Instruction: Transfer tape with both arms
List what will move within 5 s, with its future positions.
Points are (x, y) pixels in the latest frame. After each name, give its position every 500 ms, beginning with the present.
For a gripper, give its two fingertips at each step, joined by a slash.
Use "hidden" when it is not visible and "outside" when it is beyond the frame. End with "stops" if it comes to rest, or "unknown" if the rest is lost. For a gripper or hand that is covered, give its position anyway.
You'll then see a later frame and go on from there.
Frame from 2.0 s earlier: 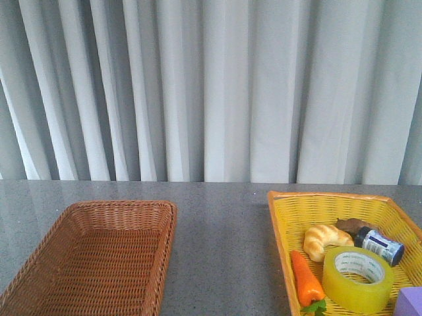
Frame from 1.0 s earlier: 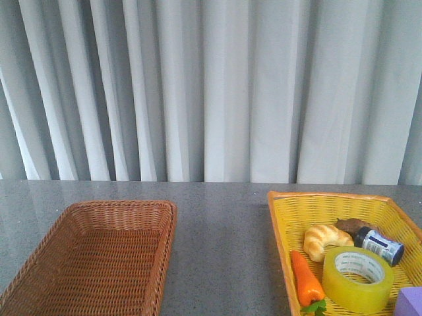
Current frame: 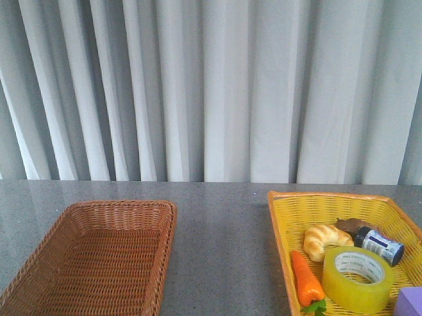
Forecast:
yellow tape roll: (358, 279) (358, 279) (358, 279) (358, 279) (358, 279) (358, 279) (358, 279) (358, 279) (358, 279) (359, 280) (304, 260)
robot's left gripper: outside outside (3, 213)/(3, 213) (2, 216)/(9, 218) outside/(26, 221) outside/(37, 238) (10, 241)/(47, 250) (12, 243)/(49, 252) stops
robot's right gripper: outside outside outside (415, 214)/outside (396, 214)/outside (389, 207)/outside (389, 244)/outside (377, 270)/(412, 273) (361, 262)/(392, 263) (374, 281)/(385, 281) (363, 243)/(373, 244)

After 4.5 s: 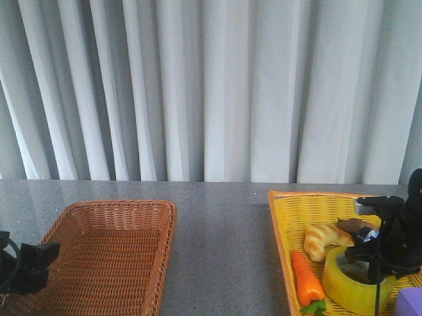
yellow tape roll: (359, 280) (302, 260) (246, 239) (225, 256) (230, 277) (232, 283) stops
robot's left gripper: (12, 243)/(49, 252) (13, 244)/(49, 252) (16, 249)/(51, 257) (16, 249)/(51, 258) (16, 249)/(51, 258) (17, 251)/(52, 260) (19, 255)/(53, 264) (19, 256)/(53, 265) (24, 243)/(58, 249) (130, 144)/(157, 155) (197, 228)/(220, 246)
robot's right gripper: (374, 281)/(385, 281) (362, 240)/(372, 241) (261, 194)/(270, 192) (233, 250)/(241, 245) (244, 268)/(251, 262) (232, 261)/(247, 251) (250, 187)/(271, 180) (418, 129)/outside outside outside outside

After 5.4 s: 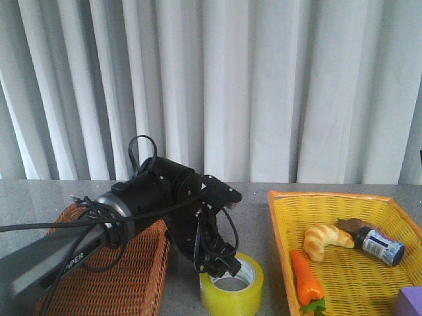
yellow tape roll: (231, 284) (231, 285) (230, 291) (216, 277) (142, 179) (112, 224) (90, 264) (95, 268) stops
robot's left gripper: (197, 253)/(220, 271) (202, 269)/(225, 286) (209, 275)/(217, 281) (195, 250)/(203, 256) (114, 162)/(124, 166) (51, 212)/(61, 213) (66, 256)/(76, 257) (73, 258)/(84, 259) (71, 256)/(94, 257) (54, 155)/(74, 156) outside

